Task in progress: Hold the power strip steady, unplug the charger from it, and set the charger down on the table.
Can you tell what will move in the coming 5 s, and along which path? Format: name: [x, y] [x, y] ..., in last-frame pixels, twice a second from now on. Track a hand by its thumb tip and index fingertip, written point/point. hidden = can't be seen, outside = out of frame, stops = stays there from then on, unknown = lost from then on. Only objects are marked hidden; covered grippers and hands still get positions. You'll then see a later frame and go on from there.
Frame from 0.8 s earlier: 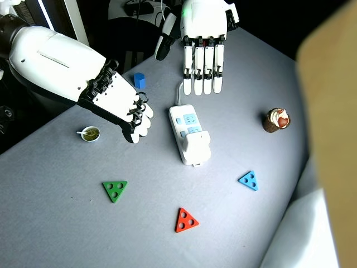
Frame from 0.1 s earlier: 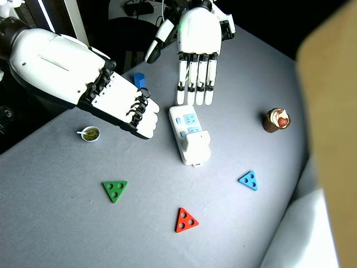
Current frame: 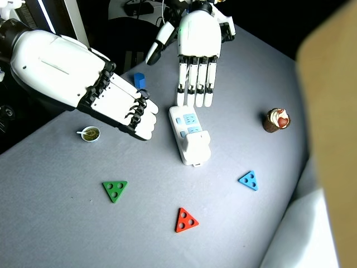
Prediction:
left robot hand: [113, 82]/[156, 111] [114, 90]/[159, 121] [132, 120]/[171, 155] [152, 127]/[190, 156] [172, 133]/[208, 157] [183, 137]/[218, 158] [187, 138]/[224, 160] [188, 140]/[214, 154] [188, 141]/[207, 148] [190, 140]/[208, 144] [191, 140]/[210, 144]
right robot hand: [149, 64]/[180, 106] [147, 73]/[176, 114] [144, 78]/[172, 119] [143, 80]/[172, 120] [142, 82]/[172, 120] [142, 83]/[172, 121] [142, 83]/[172, 121] [142, 83]/[172, 121] [141, 83]/[172, 121] [143, 82]/[174, 119] [144, 82]/[176, 119]

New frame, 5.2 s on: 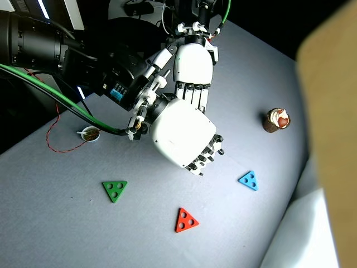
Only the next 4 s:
white charger: hidden hidden hidden [174, 137] [169, 137] stops
left robot hand: [191, 140]/[210, 145] [188, 137]/[207, 141] [173, 138]/[195, 139] [160, 140]/[188, 136] [150, 139]/[191, 132] [135, 126]/[186, 125] [106, 118]/[159, 122] [90, 112]/[134, 118] [86, 110]/[131, 119]
right robot hand: [143, 82]/[176, 120] [142, 84]/[175, 123] [142, 85]/[175, 124] [142, 85]/[175, 124] [142, 85]/[175, 124] [142, 85]/[175, 124] [143, 84]/[174, 123] [143, 77]/[176, 120] [143, 67]/[181, 116]

